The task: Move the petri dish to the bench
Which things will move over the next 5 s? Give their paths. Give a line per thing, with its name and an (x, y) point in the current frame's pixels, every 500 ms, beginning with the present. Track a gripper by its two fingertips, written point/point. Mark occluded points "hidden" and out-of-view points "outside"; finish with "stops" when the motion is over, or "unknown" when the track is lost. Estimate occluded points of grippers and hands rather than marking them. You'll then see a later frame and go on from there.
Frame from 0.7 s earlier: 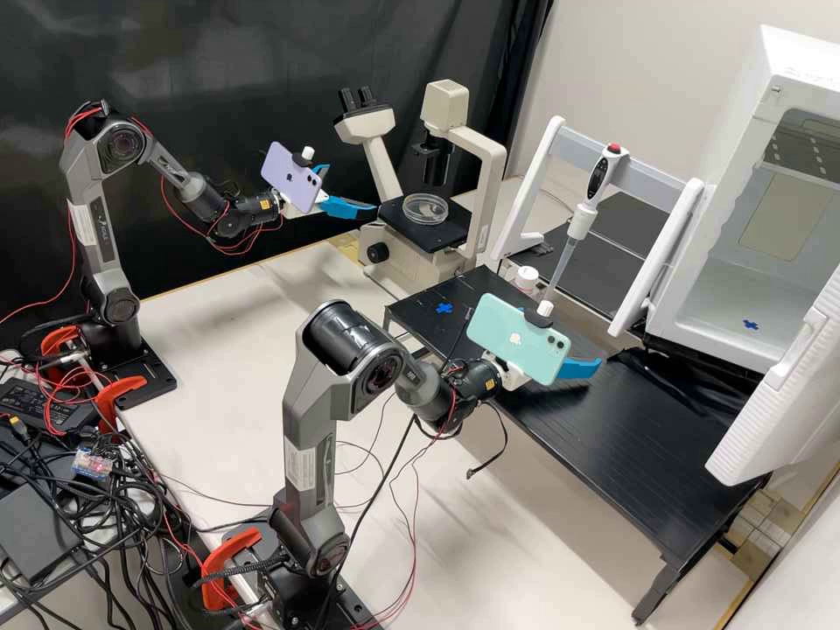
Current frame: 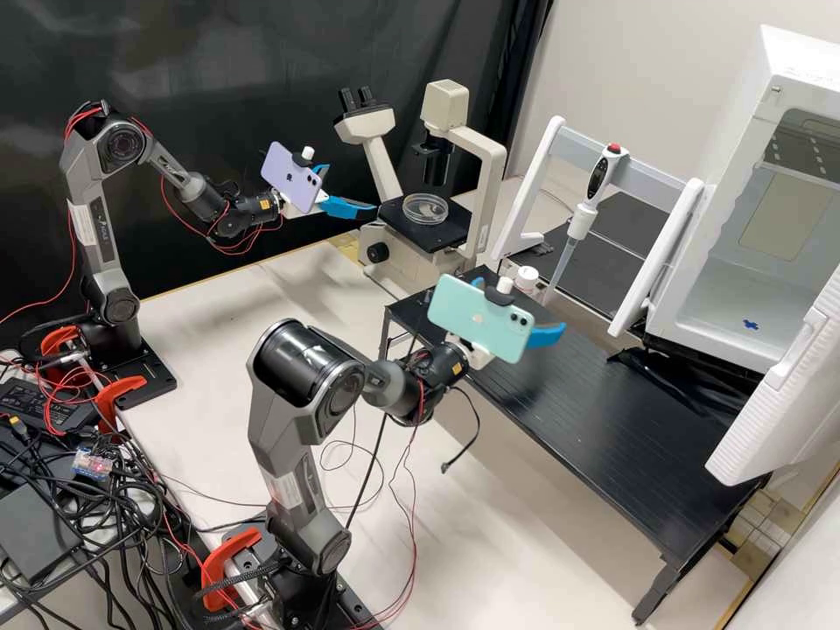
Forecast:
clear petri dish: (425, 207) (425, 207) (425, 207) (425, 207) (425, 207) (425, 207) (425, 207) (427, 207) (429, 207) (432, 217) (435, 226)
robot's right gripper: (566, 332)/(486, 283) (490, 265)/(407, 241) (470, 212)/(389, 201) (462, 209)/(385, 200) (461, 205)/(386, 192) (458, 214)/(386, 197) (449, 223)/(404, 211) (456, 228)/(412, 215) stops

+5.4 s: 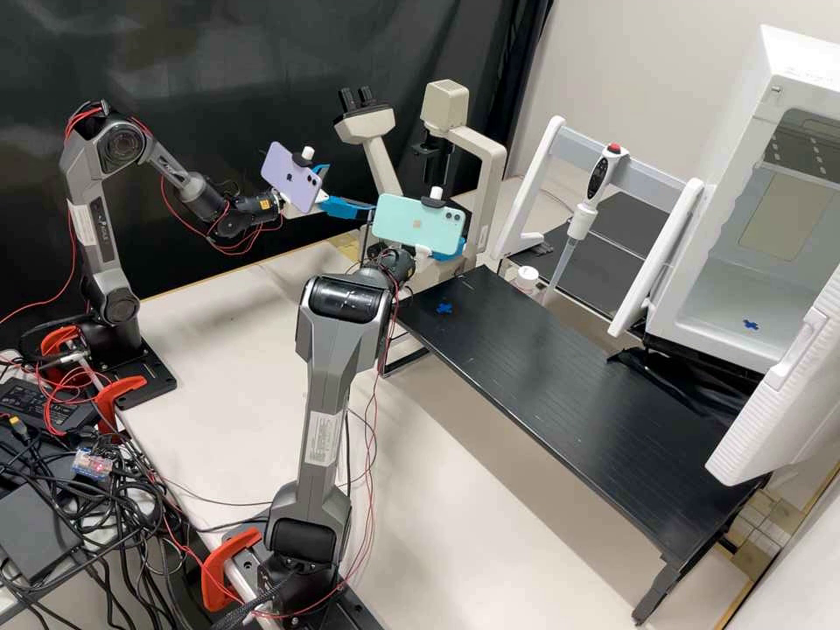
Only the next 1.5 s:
clear petri dish: (437, 234) (452, 260) (452, 287) (449, 297)
robot's right gripper: (462, 240)/(415, 224) (482, 263)/(433, 245) (474, 298)/(424, 281) (484, 314)/(406, 284)

